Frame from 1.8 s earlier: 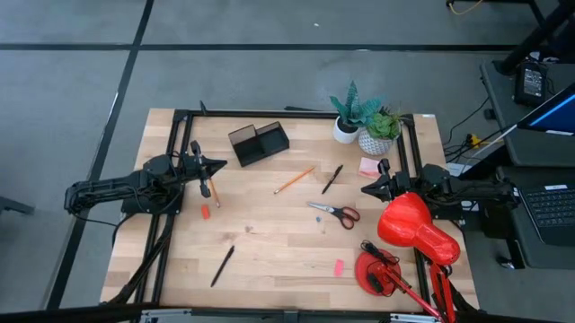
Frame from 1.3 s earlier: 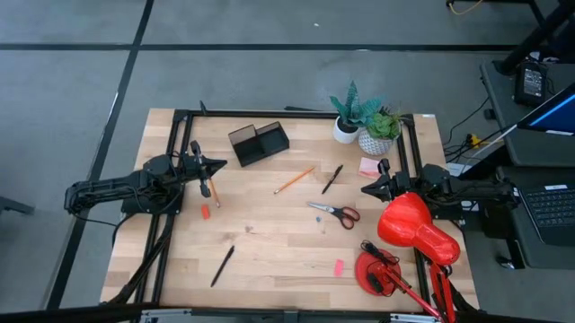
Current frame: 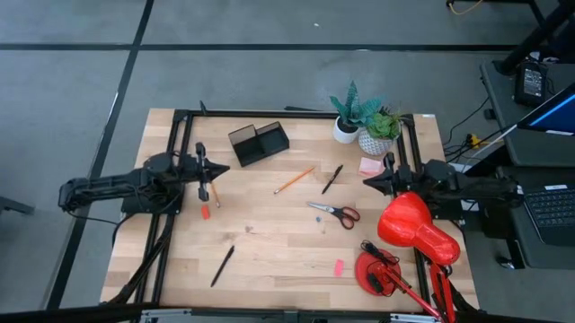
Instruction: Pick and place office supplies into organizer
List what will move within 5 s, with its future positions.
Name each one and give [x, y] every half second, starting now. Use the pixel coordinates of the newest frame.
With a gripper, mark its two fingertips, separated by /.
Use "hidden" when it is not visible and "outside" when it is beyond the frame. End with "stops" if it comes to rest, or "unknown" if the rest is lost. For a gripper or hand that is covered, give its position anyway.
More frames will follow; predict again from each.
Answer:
robot's right gripper: [363, 182]/[363, 182] [356, 177]/[356, 177] [355, 175]/[355, 175] [356, 169]/[356, 167] [364, 167]/[366, 164] [361, 174]/[366, 165] [367, 176]/[372, 167] stops

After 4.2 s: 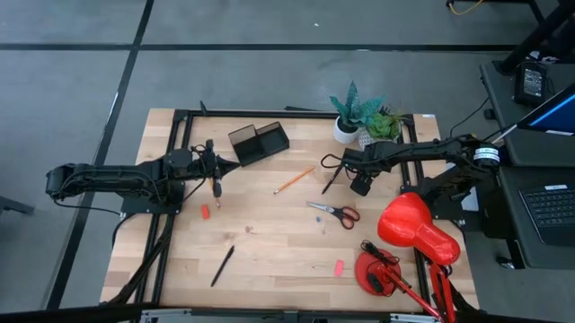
robot's left gripper: [240, 165]/[240, 165] [240, 165]/[240, 165] [240, 165]/[240, 165] [240, 165]/[240, 165] [240, 165]/[240, 165] [240, 165]/[240, 165] [240, 165]/[240, 165] [240, 165]/[240, 165] [240, 164]/[241, 165] [247, 167]/[247, 170] [271, 170]/[271, 176]
robot's right gripper: [364, 176]/[369, 167] [366, 177]/[372, 169] [369, 178]/[374, 170] [370, 177]/[374, 171] [371, 178]/[375, 171] [373, 176]/[374, 174] [374, 176]/[374, 175] [363, 174]/[363, 174] [351, 174]/[351, 174] [330, 170]/[330, 170] [328, 169]/[328, 169]

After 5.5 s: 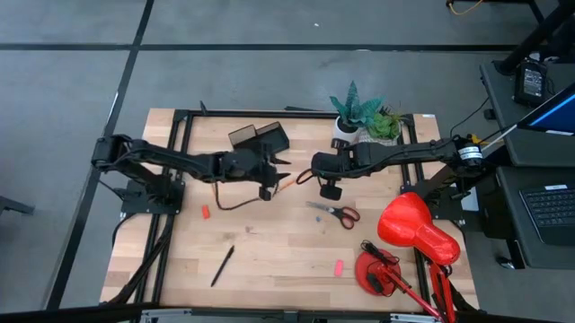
robot's left gripper: [291, 164]/[290, 173] [302, 164]/[301, 172] [302, 161]/[301, 168] [303, 159]/[302, 166] [303, 164]/[302, 171] [306, 168]/[304, 175] [306, 169]/[304, 176] [305, 164]/[304, 172] [306, 168]/[305, 173] [305, 170]/[305, 170] [303, 165]/[303, 165]
robot's right gripper: [325, 169]/[325, 169] [321, 169]/[321, 169] [319, 170]/[319, 170] [316, 174]/[316, 174] [316, 174]/[316, 174] [316, 174]/[316, 174] [316, 174]/[316, 174] [315, 175]/[315, 175] [314, 175]/[314, 175] [314, 175]/[314, 175] [313, 173]/[313, 167]

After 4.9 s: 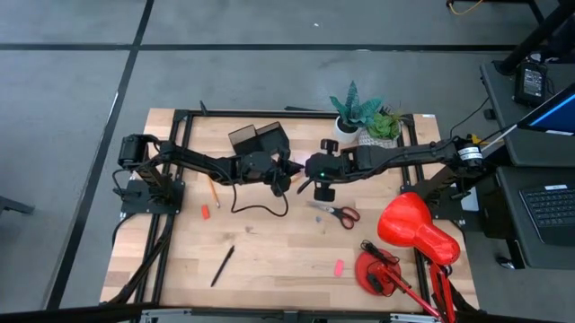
pink sticky note pad: [304, 161] [301, 154] [296, 146] [284, 139] [277, 132] [275, 132] [275, 136] stops
robot's left gripper: [303, 167]/[303, 167] [301, 161]/[301, 161] [295, 151]/[295, 151] [281, 143]/[281, 143] [277, 133]/[277, 134] [276, 135]/[276, 135] [274, 138]/[274, 138] [274, 139]/[274, 139] [274, 135]/[274, 138] [276, 137]/[276, 140] [272, 141]/[272, 145]
robot's right gripper: [313, 172]/[313, 168] [313, 174]/[314, 165] [317, 168]/[318, 166] [308, 170]/[308, 170] [301, 174]/[301, 174] stops

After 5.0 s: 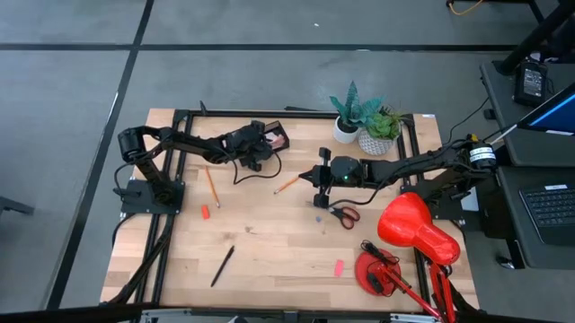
robot's left gripper: [272, 141]/[272, 145] [275, 137]/[275, 141] [279, 131]/[279, 135] [267, 152]/[267, 152] [258, 177]/[258, 177] [240, 193]/[240, 193] [221, 213]/[221, 213] [205, 202]/[205, 203] [209, 203]/[208, 207] [230, 212]/[228, 216] [221, 195]/[219, 199]

